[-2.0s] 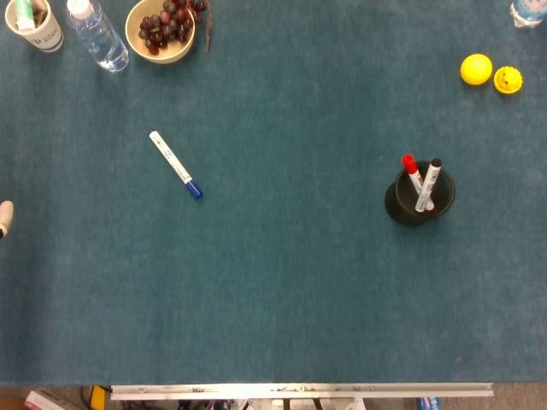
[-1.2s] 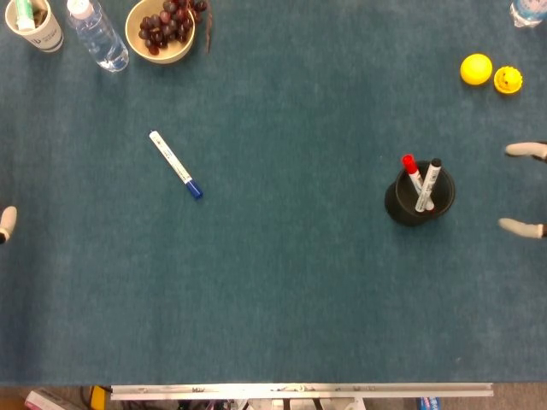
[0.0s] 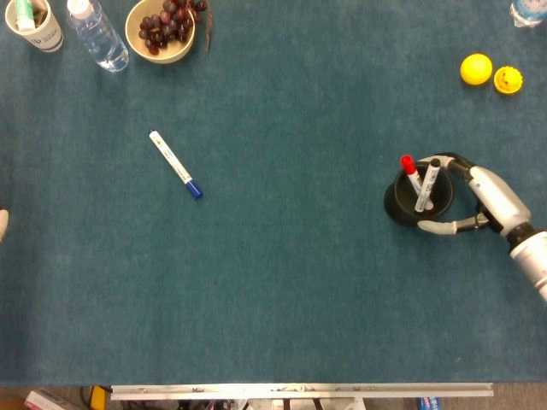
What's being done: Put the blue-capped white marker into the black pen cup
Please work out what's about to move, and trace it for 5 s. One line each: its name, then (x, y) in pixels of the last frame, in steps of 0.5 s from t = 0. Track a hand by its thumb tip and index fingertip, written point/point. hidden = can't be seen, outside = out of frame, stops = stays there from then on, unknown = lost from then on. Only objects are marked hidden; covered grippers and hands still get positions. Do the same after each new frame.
black pen cup: (419, 194) (417, 193) (409, 188) (419, 173) (469, 150) (480, 151) (488, 150) (494, 150) (496, 150) (501, 150) (491, 153)
red-capped white marker: (417, 182) (415, 182) (405, 177) (415, 164) (466, 138) (479, 139) (487, 138) (493, 138) (496, 138) (501, 138) (490, 142)
black-capped white marker: (427, 185) (426, 184) (426, 177) (439, 163) (496, 140) (509, 141) (516, 142) (522, 142) (525, 143) (529, 143) (519, 145)
left robot hand: (4, 211)/(0, 149) (4, 211)/(0, 149) (6, 208)/(0, 145) (29, 187)/(28, 123) (85, 178)/(103, 134) (142, 185)/(161, 159) (173, 189)/(194, 171) (183, 190)/(202, 177) (183, 191)/(197, 180) (186, 192)/(195, 183) (194, 187)/(200, 181)
right robot hand: (419, 224)/(417, 162) (411, 222)/(405, 160) (401, 216)/(397, 157) (412, 204)/(407, 141) (460, 184)/(457, 114) (471, 184)/(472, 112) (479, 183)/(480, 111) (484, 183)/(487, 111) (487, 183)/(490, 112) (491, 183)/(495, 112) (481, 187)/(485, 114)

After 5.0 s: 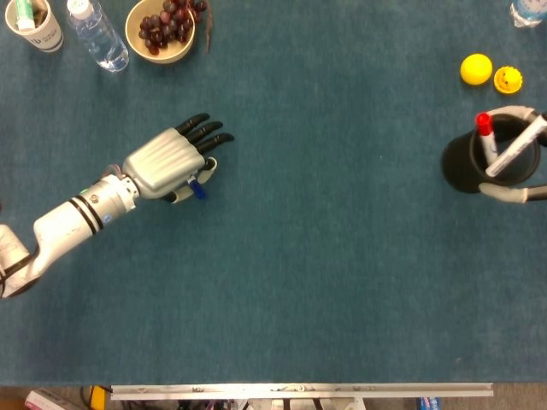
blue-capped white marker: (182, 166) (163, 151) (152, 142) (162, 137) (176, 135) (200, 144) (219, 152) (224, 154) (265, 164) (289, 173) (300, 181)
black pen cup: (490, 154) (419, 167) (347, 178) (300, 177) (270, 168) (246, 165) (237, 162) (235, 163) (255, 167) (272, 175) (285, 182)
red-capped white marker: (489, 142) (413, 157) (337, 168) (291, 168) (262, 159) (239, 155) (228, 152) (225, 152) (247, 157) (264, 164) (276, 173)
black-capped white marker: (518, 145) (442, 155) (363, 163) (314, 161) (285, 153) (260, 149) (249, 147) (247, 148) (268, 150) (283, 157) (294, 166)
left robot hand: (195, 187)/(201, 181) (177, 173)/(182, 163) (165, 155)/(166, 140) (171, 145)/(169, 130) (180, 143)/(178, 126) (205, 151)/(202, 131) (222, 154)/(220, 136) (224, 152)/(223, 131) (199, 151)/(206, 86) (191, 163)/(204, 85) (193, 176)/(208, 100)
right robot hand: (480, 187)/(484, 114) (412, 200)/(405, 131) (343, 209)/(326, 146) (297, 207)/(279, 145) (267, 197)/(253, 136) (242, 193)/(231, 130) (230, 190)/(224, 127) (227, 191)/(223, 128) (250, 195)/(242, 133) (268, 202)/(258, 142) (282, 210)/(269, 146)

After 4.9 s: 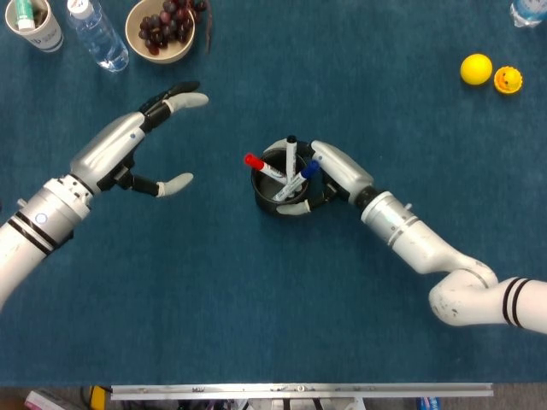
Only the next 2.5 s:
blue-capped white marker: (297, 181) (310, 182) stops
black pen cup: (280, 182) (297, 181) stops
red-capped white marker: (273, 173) (287, 173) stops
black-capped white marker: (291, 166) (305, 167) stops
left robot hand: (192, 176)/(208, 100) (193, 177)/(209, 102) (191, 177)/(208, 102) (145, 162)/(155, 91) (53, 154)/(50, 90) (10, 184)/(0, 120)
right robot hand: (277, 208)/(265, 151) (295, 213)/(279, 130) (317, 215)/(297, 130) (391, 181)/(377, 103) (487, 154)/(474, 101) outside

